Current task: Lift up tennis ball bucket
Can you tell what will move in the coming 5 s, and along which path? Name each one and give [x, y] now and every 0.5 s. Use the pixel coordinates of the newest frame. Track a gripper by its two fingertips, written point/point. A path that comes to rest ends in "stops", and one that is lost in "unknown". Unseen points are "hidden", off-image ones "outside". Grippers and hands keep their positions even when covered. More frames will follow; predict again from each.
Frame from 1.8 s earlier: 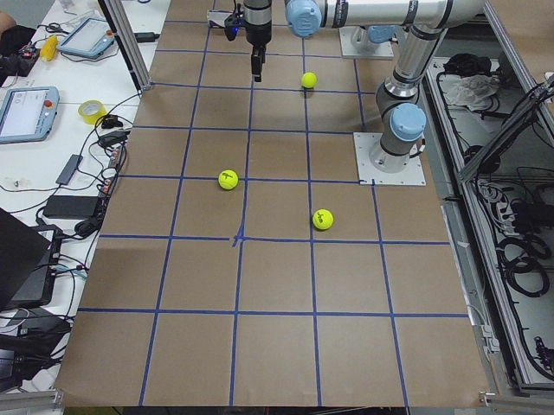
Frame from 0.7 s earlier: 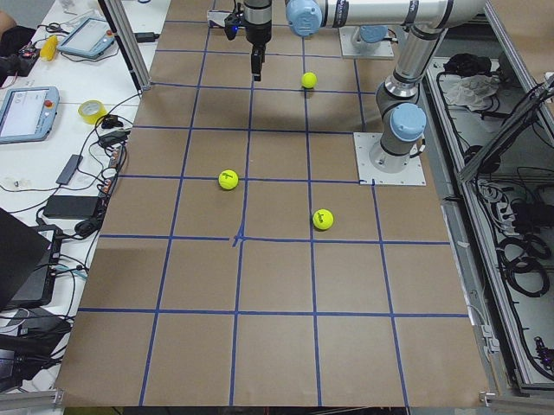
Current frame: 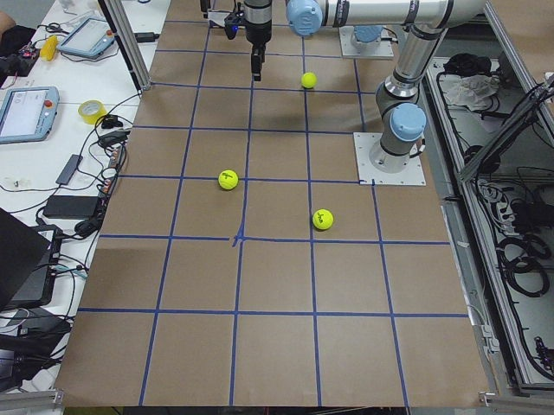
clear tennis ball can: [228, 20] [228, 20] [227, 20] [223, 23] [218, 27] [218, 52] [224, 70] [228, 84] [230, 90] stops
robot's right gripper: [207, 20]/[210, 11] [210, 27]/[212, 18] [211, 29]/[212, 20] [207, 22]/[208, 14] [206, 38]/[199, 29] [219, 72]/[202, 66] [230, 91]/[213, 87] [236, 102]/[219, 99] [236, 101]/[215, 95] [226, 66]/[208, 58] [230, 21]/[218, 12]

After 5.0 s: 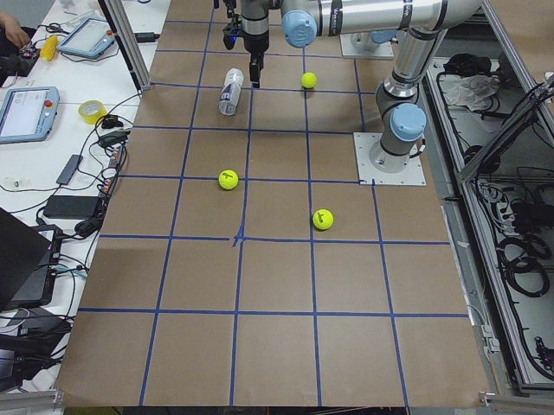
clear tennis ball can: [231, 92] [231, 92] [231, 92] [231, 92] [231, 92] [231, 92] [230, 90] [220, 87] [204, 84] [204, 88] [205, 92]
robot's left gripper: [256, 89]/[259, 71] [237, 94]/[240, 74] [222, 103]/[226, 83] [219, 110]/[223, 90] [222, 113]/[224, 93] [223, 110]/[223, 89] [224, 101]/[224, 89] [216, 91]/[216, 87] [197, 75]/[197, 73] [195, 78]/[195, 77] [201, 79]/[201, 78]
robot's right gripper: [231, 19]/[219, 10] outside outside outside outside outside outside outside outside stops

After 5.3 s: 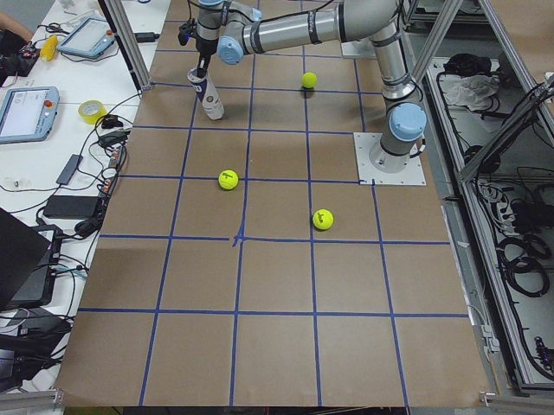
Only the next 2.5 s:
robot's left gripper: [204, 78]/[204, 77] [206, 75]/[209, 66] [211, 55]/[216, 39] [218, 71]/[221, 54] [239, 79]/[240, 61] [251, 74]/[252, 57]

